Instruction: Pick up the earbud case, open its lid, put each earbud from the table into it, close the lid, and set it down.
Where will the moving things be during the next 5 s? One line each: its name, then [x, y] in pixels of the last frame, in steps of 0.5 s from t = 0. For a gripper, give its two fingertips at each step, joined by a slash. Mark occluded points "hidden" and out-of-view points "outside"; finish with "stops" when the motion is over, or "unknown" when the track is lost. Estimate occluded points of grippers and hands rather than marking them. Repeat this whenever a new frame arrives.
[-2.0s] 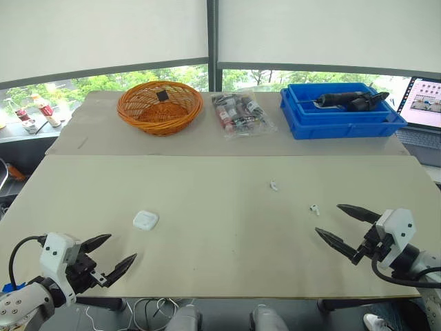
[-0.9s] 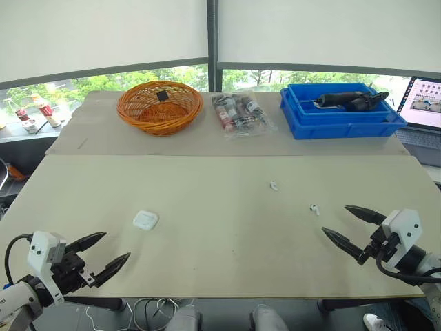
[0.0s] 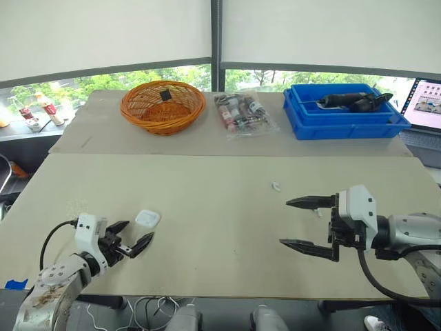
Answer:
white earbud case: [145, 220] [150, 218] [148, 218] [183, 223] [216, 220] [229, 217] [235, 216] stops
left gripper: [130, 221]/[154, 232] [141, 209]/[163, 222] [142, 209]/[162, 221] [181, 210]/[196, 228] [218, 205]/[228, 231] [234, 200]/[241, 229] [240, 199]/[245, 230] [241, 199]/[247, 228] [241, 199]/[247, 228] [241, 199]/[247, 229] [241, 195]/[246, 231]
right gripper: [286, 203]/[279, 240] [276, 195]/[271, 233] [276, 196]/[270, 233] [277, 192]/[269, 226] [266, 199]/[255, 224] [253, 203]/[242, 221] [241, 208]/[229, 222] [238, 212]/[229, 219] [239, 212]/[230, 221] [242, 215]/[231, 228] [239, 216]/[230, 225]

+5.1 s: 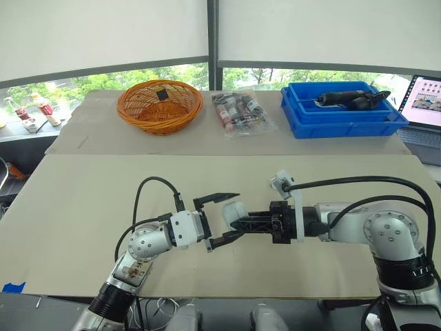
white earbud case: [236, 216] [249, 230] [251, 233] [249, 234] [245, 234] [247, 234] [248, 234] [242, 223] [233, 208] [223, 199] [213, 195]
left gripper: [240, 194]/[246, 232] [227, 212]/[235, 244] [233, 221]/[239, 242] [242, 227]/[246, 239] [239, 229]/[243, 240] [240, 230]/[244, 241] [242, 230]/[245, 241] [235, 220]/[239, 231] [227, 209]/[232, 218] [217, 202]/[223, 210] [208, 198]/[214, 205]
right gripper: [238, 216]/[230, 224] [252, 224]/[249, 238] [254, 226]/[251, 241] [254, 224]/[252, 242] [264, 212]/[267, 245] [256, 210]/[256, 244] [249, 204]/[247, 238] [259, 195]/[253, 229] [272, 186]/[263, 220] [306, 197]/[290, 225] [356, 221]/[330, 240]

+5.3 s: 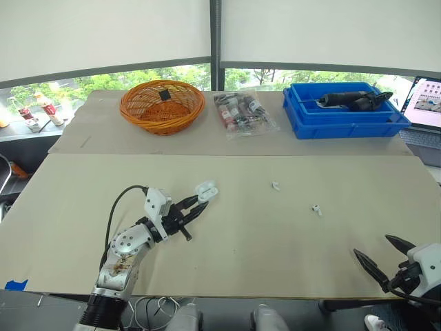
white earbud case: [207, 192] [207, 192] [211, 192] [212, 197] [213, 201] [214, 205] [215, 207] [216, 209] [217, 210] [218, 211] [222, 205]
white earbud: [274, 186] [274, 186] [274, 186] [292, 212] [311, 237] [329, 263] [336, 264] [340, 265] [340, 265] [340, 265] [317, 247]
left gripper: [202, 195]/[208, 202] [203, 195]/[209, 202] [206, 197]/[213, 203] [207, 200]/[214, 207] [208, 204]/[215, 211] [209, 208]/[216, 216] [209, 211]/[217, 218] [210, 213]/[218, 220] [211, 214]/[219, 221] [212, 214]/[220, 222] [216, 209]/[223, 217]
right gripper: [385, 235]/[354, 249] [338, 190]/[308, 206] [282, 175]/[260, 188] [296, 203]/[282, 214] [310, 230]/[303, 241] [325, 258]/[325, 268] [328, 254]/[330, 270] [331, 253]/[334, 272] [332, 255]/[335, 274] [334, 257]/[336, 273] [314, 242]/[313, 251]

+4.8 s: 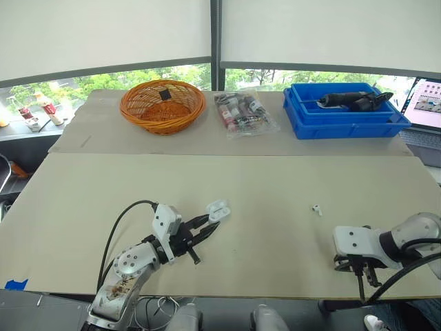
white earbud case: [218, 211] [227, 197] [229, 194] [232, 190] [234, 187] [233, 188] [233, 188] [232, 189] [232, 192] stops
white earbud: [340, 265] [284, 221] [264, 207] [245, 194] [229, 183] [229, 187] [229, 189] [229, 192] [229, 195] stops
left gripper: [212, 214]/[220, 222] [221, 201]/[228, 208] [224, 197]/[231, 205] [226, 194]/[234, 201] [228, 191]/[236, 198] [228, 192]/[235, 200] [227, 192]/[235, 200] [226, 193]/[234, 200] [226, 196]/[234, 203] stops
right gripper: [334, 259]/[335, 269] [283, 217]/[280, 224] [264, 203]/[261, 209] [246, 190]/[241, 195] [231, 179]/[225, 184] [244, 188]/[237, 193] [315, 218]/[302, 225] [376, 241]/[355, 251] [382, 233]/[352, 244] [337, 198]/[310, 207] [325, 202]/[310, 208]

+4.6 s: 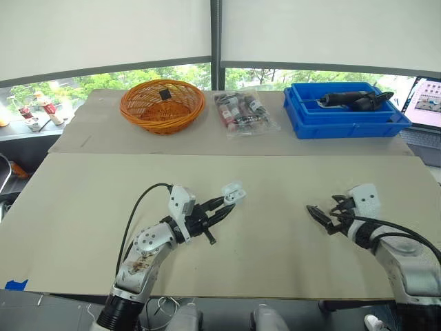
white earbud case: [234, 193] [232, 194] [230, 199] [228, 206] [227, 208] [228, 208] [229, 207] [230, 208] [231, 208] [234, 198] [238, 188]
white earbud: [231, 197] [229, 197] [227, 202] [225, 209] [224, 211] [225, 210] [226, 210] [227, 211] [228, 211] [231, 201] [235, 191]
white earbud: [315, 210] [317, 210] [324, 232] [335, 257] [340, 264] [342, 264] [342, 263] hidden hidden [269, 186] [258, 178]
left gripper: [227, 197]/[236, 204] [226, 198]/[234, 205] [224, 203]/[232, 210] [222, 210]/[230, 217] [221, 212]/[229, 220] [222, 211]/[230, 219] [223, 211]/[231, 219] [224, 212]/[232, 220] [224, 212]/[233, 219] [228, 202]/[236, 209] [232, 191]/[240, 199]
right gripper: [331, 197]/[307, 205] [324, 204]/[311, 208] [324, 229]/[319, 235] [332, 253]/[332, 263] [335, 256]/[340, 270] [335, 250]/[345, 270] [335, 247]/[348, 270] [335, 257]/[342, 270] [326, 250]/[330, 259] [289, 205]/[288, 214] [258, 173]/[252, 180]

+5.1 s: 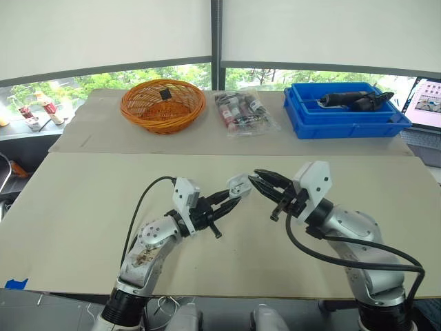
white earbud case: [239, 186] [241, 188] [242, 189] [242, 190] [267, 208] [281, 221] [288, 228] [287, 230] [287, 233] [279, 228] [260, 216]
white earbud: [236, 190] [238, 190] [238, 193] [239, 193] [263, 210] [276, 222] [282, 228] hidden hidden hidden hidden
white earbud: [254, 175] [247, 181] [246, 186] [248, 189] [273, 209] [287, 224] [293, 231] hidden hidden hidden hidden
left gripper: [233, 190]/[241, 197] [235, 190]/[243, 198] [236, 193]/[243, 200] [236, 193]/[244, 200] [260, 208]/[266, 219] [272, 219]/[278, 232] [278, 224]/[283, 238] [278, 224]/[283, 238] [278, 226]/[283, 240] [271, 224]/[277, 234] [256, 215]/[261, 220]
right gripper: [254, 170]/[248, 177] [247, 174]/[242, 181] [247, 178]/[241, 187] [271, 169]/[254, 186] [293, 161]/[280, 176] [290, 177]/[284, 185] [285, 197]/[284, 201] [286, 212]/[285, 216] [289, 218]/[288, 222] [294, 209]/[292, 212] [290, 218]/[289, 221]

